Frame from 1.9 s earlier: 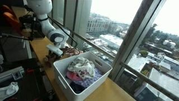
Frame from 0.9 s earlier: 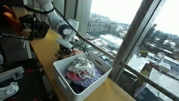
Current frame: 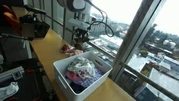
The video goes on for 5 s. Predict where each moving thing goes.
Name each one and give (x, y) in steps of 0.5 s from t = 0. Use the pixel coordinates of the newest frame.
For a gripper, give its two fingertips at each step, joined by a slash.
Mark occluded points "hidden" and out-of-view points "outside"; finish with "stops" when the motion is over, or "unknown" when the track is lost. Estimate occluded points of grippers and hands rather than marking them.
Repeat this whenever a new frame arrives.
brown plush animal: (79, 43) (81, 58) (79, 75) (78, 79) (78, 77) (78, 75) stops
gripper: (82, 42)/(81, 42) (87, 52)/(86, 51) (81, 76)/(80, 76) (79, 82)/(78, 81) (83, 81)/(77, 75) (93, 62)/(83, 57) (80, 48)/(72, 45) (69, 49)/(61, 47) (72, 50)/(64, 50) (73, 53)/(65, 53) (75, 58)/(68, 57)

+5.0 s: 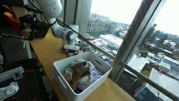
light pink shirt: (74, 52) (74, 53) (74, 53) (75, 52) (79, 48) (83, 41) (92, 35) (98, 33) (98, 40) (93, 53) (90, 63)
gripper: (75, 58)/(68, 57) (76, 62)/(69, 61) (75, 62)/(73, 62) (78, 53)/(77, 53) (82, 40)/(81, 40) (89, 28)/(88, 29) (102, 8)/(101, 8) outside (110, 9)/(108, 10) (96, 40)/(95, 40) (88, 55)/(87, 55)

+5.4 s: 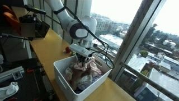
gripper: (82, 66)/(81, 65) (84, 68)/(79, 66) (89, 61)/(81, 57) (85, 46)/(76, 44) (74, 44)/(66, 42) (70, 46)/(62, 44) (71, 46)/(64, 44) (72, 46)/(65, 45) (71, 49)/(64, 47) (71, 51)/(65, 50) (70, 52)/(67, 51)

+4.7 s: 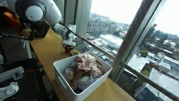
red plush radish with green leaves: (70, 52) (72, 52) (77, 50) (81, 49) (87, 46) (87, 53) (80, 70) (76, 75) (77, 78) (74, 76) (70, 73)
gripper: (70, 52)/(66, 51) (71, 51)/(69, 51) (78, 49)/(76, 49) (83, 48)/(81, 48) (90, 44)/(88, 43) (91, 48)/(89, 47) (80, 66)/(78, 64) (72, 76)/(70, 75) (74, 78)/(69, 75) (83, 66)/(74, 61) (88, 52)/(78, 48)

